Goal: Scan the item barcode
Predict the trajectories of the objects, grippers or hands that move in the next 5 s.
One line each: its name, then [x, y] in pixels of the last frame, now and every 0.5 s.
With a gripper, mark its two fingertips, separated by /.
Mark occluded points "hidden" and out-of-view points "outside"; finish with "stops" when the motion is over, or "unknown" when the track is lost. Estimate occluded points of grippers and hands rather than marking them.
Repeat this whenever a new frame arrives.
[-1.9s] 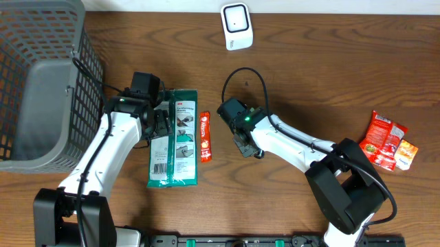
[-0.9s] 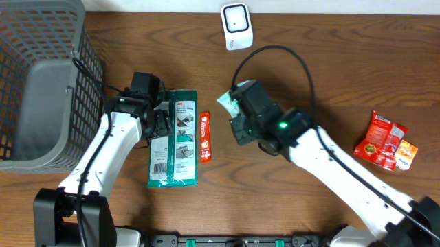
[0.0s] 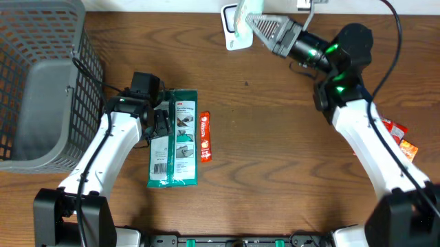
pale mint green packet: [246, 15] [238, 15] [219, 5] [220, 12] [222, 18] [223, 20] [223, 22] [221, 20] [216, 14] [219, 22] [269, 81]
robot's right gripper: [249, 19]/[249, 19] [238, 21]/[238, 21] [226, 5]/[226, 5] [224, 21]/[224, 21] [223, 25]/[223, 25] [223, 27]/[223, 27] [225, 27]/[225, 27] [227, 31]/[227, 31] [228, 28]/[228, 28] [219, 23]/[219, 23] [268, 87]/[268, 87]

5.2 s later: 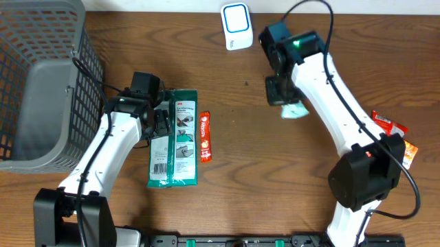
pale mint green packet: [293, 104] [327, 132] [326, 131] [325, 130] [325, 130] [346, 139] [380, 150] [380, 150] hidden [380, 150] [380, 150]
red snack bag: [381, 141] [381, 141] [381, 141] [381, 141] [381, 141] [382, 141] [413, 148] stops
small orange and white packet: [405, 154] [405, 154] hidden hidden [405, 154] [406, 154] [435, 158] hidden [435, 158] stops
robot's right gripper: [288, 102]/[288, 102] [320, 130]/[329, 130] [319, 131]/[345, 133] [283, 109]/[304, 111] [290, 123]/[290, 123] [333, 132]/[333, 132] [361, 143]/[366, 145] [310, 121]/[323, 128] [233, 118]/[252, 121] [204, 135]/[217, 134] [202, 139]/[213, 138]

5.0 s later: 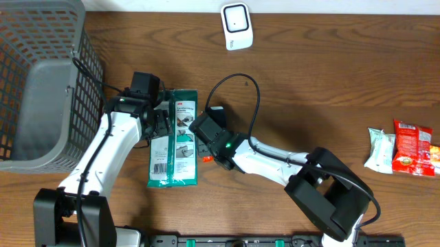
red Nescafe stick sachet: [206, 137] hidden hidden [234, 129] [234, 129] [234, 129] [233, 130] [233, 130] [234, 130] [236, 132] hidden
robot's right gripper: [202, 139]/[213, 138] [221, 135]/[229, 135] [230, 138]/[243, 136] [239, 141]/[251, 139] [238, 145]/[248, 142] [237, 137]/[252, 131] [242, 139]/[251, 135] [243, 139]/[250, 135] [241, 143]/[248, 140] [256, 144]/[256, 144] [286, 133]/[286, 133]

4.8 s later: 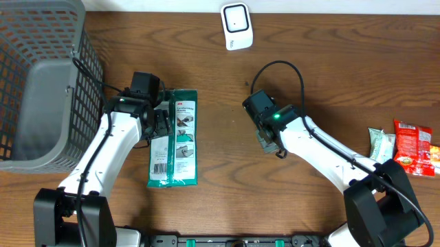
robot's right gripper: [282, 135]/[282, 135] [285, 137]/[285, 137] [266, 146]/[273, 141] [250, 146]/[265, 138] [262, 123]/[262, 123] [256, 114]/[256, 114] [256, 112]/[256, 112] [258, 120]/[258, 120] [256, 119]/[259, 118] [254, 106]/[256, 106] [252, 114]/[256, 113]

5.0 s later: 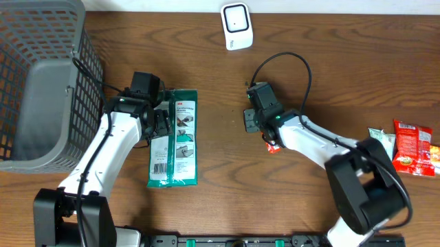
red Nescafe stick sachet: [265, 129] [265, 129] [265, 129] [265, 129] [265, 129] [261, 132] [259, 131] [257, 130] [256, 133] [255, 137] [254, 143]
robot's right gripper: [252, 114]/[256, 113] [264, 124]/[267, 124] [263, 143]/[267, 142] [259, 135]/[266, 134] [277, 134]/[283, 134] [257, 146]/[265, 146] [223, 140]/[238, 141] [235, 117]/[252, 118] [242, 114]/[265, 116] [248, 122]/[268, 124] [247, 135]/[268, 139]

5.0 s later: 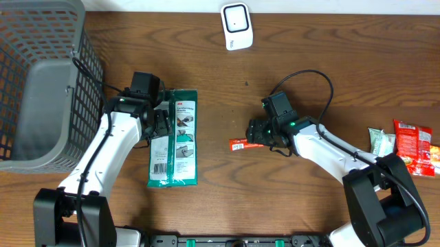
red Nescafe stick sachet: [254, 143] [259, 154] [259, 154] [257, 151] [255, 148] [255, 148] [255, 148] [256, 146] [257, 142] [258, 140] [256, 138]
robot's right gripper: [247, 135]/[268, 139] [249, 152]/[272, 148] [260, 156]/[273, 143] [265, 162]/[272, 152] [255, 150]/[262, 147] [252, 155]/[267, 148] [256, 154]/[263, 150] [257, 153]/[263, 149] [257, 146]/[261, 144] [256, 145]/[263, 144] [255, 140]/[260, 139]

